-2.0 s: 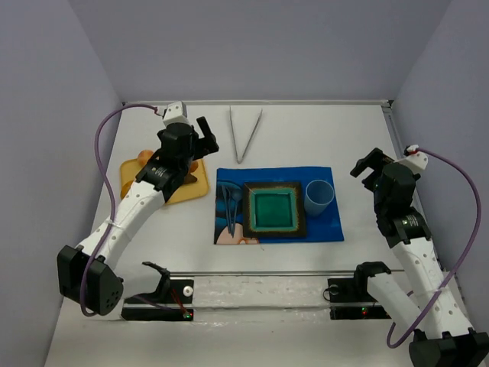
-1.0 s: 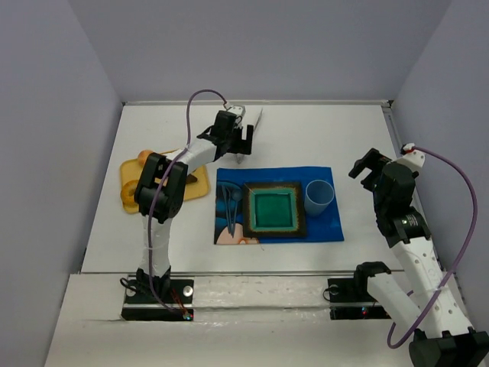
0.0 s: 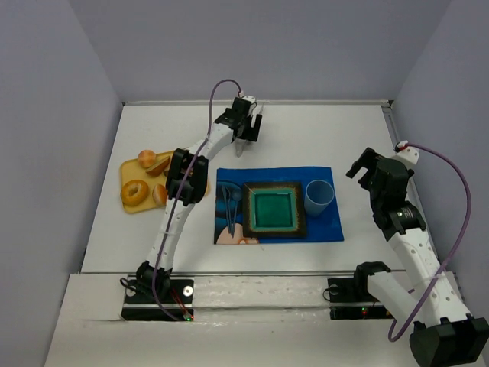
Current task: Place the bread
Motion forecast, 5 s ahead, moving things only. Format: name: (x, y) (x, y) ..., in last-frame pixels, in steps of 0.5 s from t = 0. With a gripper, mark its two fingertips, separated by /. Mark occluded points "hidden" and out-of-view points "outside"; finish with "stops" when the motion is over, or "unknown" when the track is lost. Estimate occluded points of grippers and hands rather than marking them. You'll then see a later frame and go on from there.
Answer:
metal tongs: (245, 130) (241, 129) (241, 109) (220, 133) (188, 181) (173, 193) (165, 191) (168, 184) (237, 186) (265, 207) (267, 206)
oblong bread roll: (160, 195) (160, 195) hidden hidden hidden hidden hidden hidden (255, 166) (281, 197) (282, 199)
robot's left gripper: (234, 133)/(253, 137) (236, 131)/(244, 132) (243, 120)/(248, 122) (224, 137)/(233, 137) (181, 187)/(195, 181) (160, 207)/(179, 198) (161, 208)/(174, 202) (167, 191)/(172, 188) (236, 190)/(241, 190) (261, 209)/(268, 211) (257, 204)/(271, 208)

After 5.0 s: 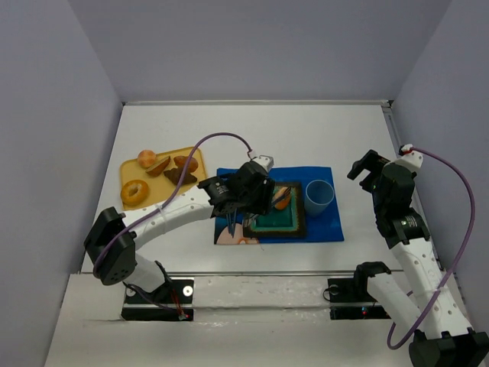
metal tongs: (267, 206) (248, 196) (184, 181) (148, 182) (149, 187) (148, 188) (149, 192) (151, 193) (164, 175) (227, 194) (250, 215)
golden bagel: (134, 193) (134, 193) hidden hidden hidden hidden hidden hidden hidden (254, 176) (261, 200)
robot's left gripper: (258, 205)/(271, 208) (245, 191)/(261, 194) (178, 185)/(194, 177) (142, 197)/(155, 186) (149, 199)/(161, 192) (146, 200)/(159, 194) (146, 204)/(158, 200) (151, 201)/(159, 199) (164, 174)/(171, 171) (228, 191)/(236, 193) (245, 219)/(253, 221)

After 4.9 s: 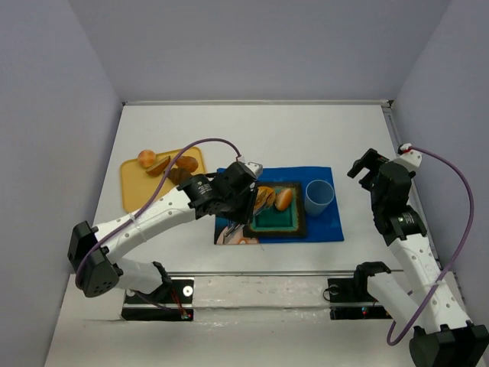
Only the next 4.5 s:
metal tongs: (249, 215) (254, 217) (255, 214) (248, 192) (224, 163) (224, 142) (219, 136) (217, 140) stops
golden bagel: (261, 200) (262, 205) (263, 208) stops
robot's left gripper: (244, 218)/(252, 220) (243, 219)/(257, 224) (243, 216)/(256, 221) (243, 192)/(254, 195) (218, 165)/(228, 164) (224, 143)/(235, 142) (213, 138)/(224, 136) (207, 145)/(228, 140) (206, 114)/(232, 107) unknown

